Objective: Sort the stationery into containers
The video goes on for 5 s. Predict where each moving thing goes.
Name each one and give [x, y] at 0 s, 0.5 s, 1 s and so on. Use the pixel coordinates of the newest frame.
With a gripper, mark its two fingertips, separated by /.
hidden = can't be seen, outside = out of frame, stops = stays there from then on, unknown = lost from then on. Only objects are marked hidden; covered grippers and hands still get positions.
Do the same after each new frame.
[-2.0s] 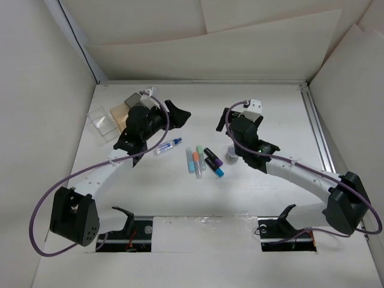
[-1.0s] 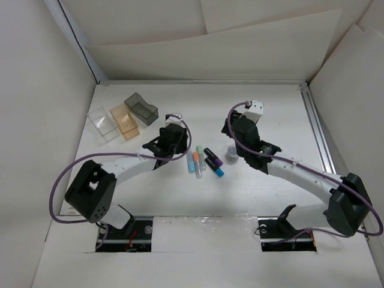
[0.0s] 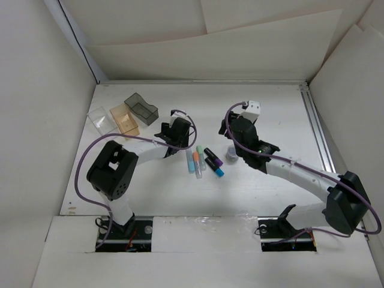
clear bottle with blue cap: hidden hidden hidden [152, 116] hidden hidden hidden hidden [144, 110] stops
robot's left gripper: [168, 140]/[181, 140] [170, 140]/[180, 140] [172, 138]/[176, 138] [144, 103]/[148, 100] [135, 95]/[139, 92] [129, 93]/[133, 91] [129, 96]/[135, 92] [138, 86]/[141, 85] [216, 125]/[227, 125] [226, 145]/[243, 150] [230, 150]/[240, 154]
robot's right gripper: [223, 121]/[237, 123] [223, 120]/[237, 123] [223, 120]/[237, 123] [223, 120]/[237, 123] [221, 121]/[235, 123] [220, 121]/[234, 123] [220, 121]/[234, 123] [228, 123]/[234, 124] [263, 109]/[279, 120] [268, 109]/[285, 122] [265, 109]/[282, 122]

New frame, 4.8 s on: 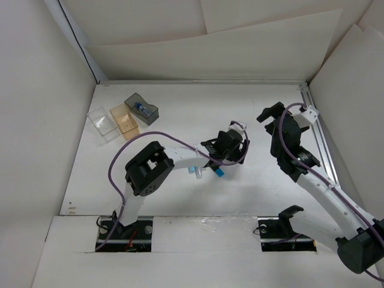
light blue highlighter: [190, 160] [190, 160] [190, 160] [190, 160] [190, 160] [190, 160] [190, 160] [191, 160] [191, 159] [170, 138] hidden
robot's left gripper: [228, 150]/[243, 156] [225, 144]/[236, 148] [142, 90]/[152, 84] [140, 104]/[150, 98] [135, 103]/[145, 98] [135, 106]/[147, 99] [182, 119]/[184, 119] [184, 159]/[191, 159] [188, 158]/[195, 158] [178, 144]/[182, 143] [132, 107]/[135, 104]
robot's right gripper: [266, 109]/[283, 122] [263, 111]/[280, 123] [252, 113]/[270, 123] [237, 120]/[256, 127] [235, 120]/[254, 126] [236, 120]/[254, 126] [246, 123]/[246, 123] [244, 122]/[247, 124] [242, 123]/[246, 125] stops

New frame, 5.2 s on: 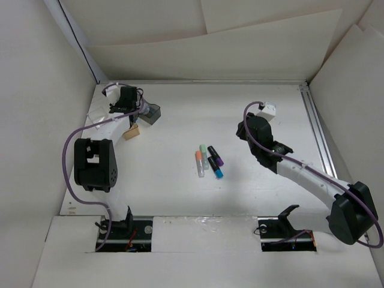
orange-capped highlighter: [200, 164] [200, 164] [200, 164] [200, 164] hidden hidden hidden hidden [123, 123] stops
robot's left gripper: [126, 114]/[129, 111] [121, 119]/[125, 115] [138, 106]/[141, 104] [197, 150]/[202, 150] [200, 163]/[206, 162] [198, 163]/[203, 163] [176, 146]/[179, 145] [131, 107]/[133, 105] [122, 113]/[124, 111] [123, 118]/[128, 113] [197, 128]/[200, 127]

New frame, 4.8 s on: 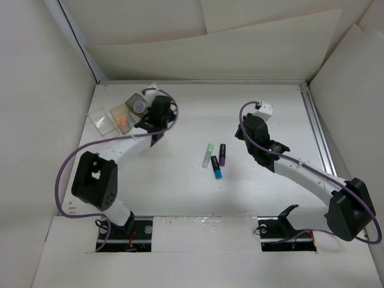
green-capped highlighter: [208, 155] [208, 155] [208, 153] [198, 150] hidden [125, 121] [126, 124] stops
robot's left gripper: [169, 112]/[171, 111] [201, 148]/[209, 148] [208, 148]/[213, 148] [199, 144]/[203, 144] [137, 104]/[140, 102] [120, 119]/[122, 116] [115, 118]/[123, 109] [181, 118]/[184, 117] [211, 169]/[222, 170] [213, 165]/[222, 166] [193, 161]/[199, 161]

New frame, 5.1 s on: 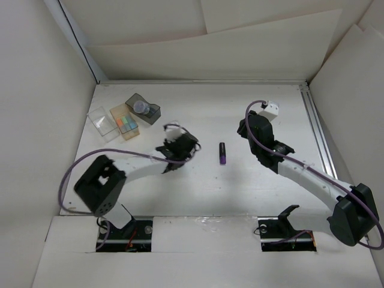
black marker with blue cap: hidden [116, 115] [108, 117] [105, 122] [107, 130] stops
black marker with purple cap: [223, 153] [223, 153] [223, 153] [223, 153] [223, 153] hidden hidden hidden hidden hidden [108, 125]
robot's left gripper: [178, 152]/[183, 150] [114, 113]/[118, 108] [103, 118]/[106, 114] [98, 121]/[106, 114] [132, 97]/[134, 96] [214, 151]/[228, 152] [219, 151]/[231, 151] [215, 152]/[219, 152] [133, 104]/[137, 101] [103, 124]/[106, 120] [97, 122]/[106, 112]
robot's right gripper: [241, 121]/[246, 123] [239, 122]/[244, 124] [238, 123]/[242, 124] [237, 123]/[242, 124] [243, 123]/[243, 123] [252, 117]/[262, 123] [253, 117]/[263, 123] [253, 118]/[262, 123] [249, 119]/[259, 124] [245, 121]/[254, 126] [244, 121]/[254, 126]

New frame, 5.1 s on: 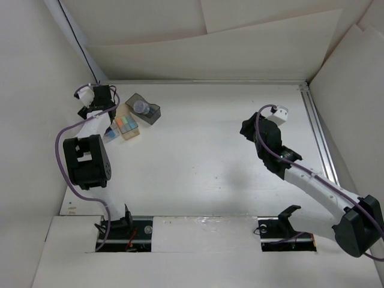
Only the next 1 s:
robot's left gripper: [95, 122]/[106, 110] [95, 105]/[111, 88] [118, 119]/[134, 111]

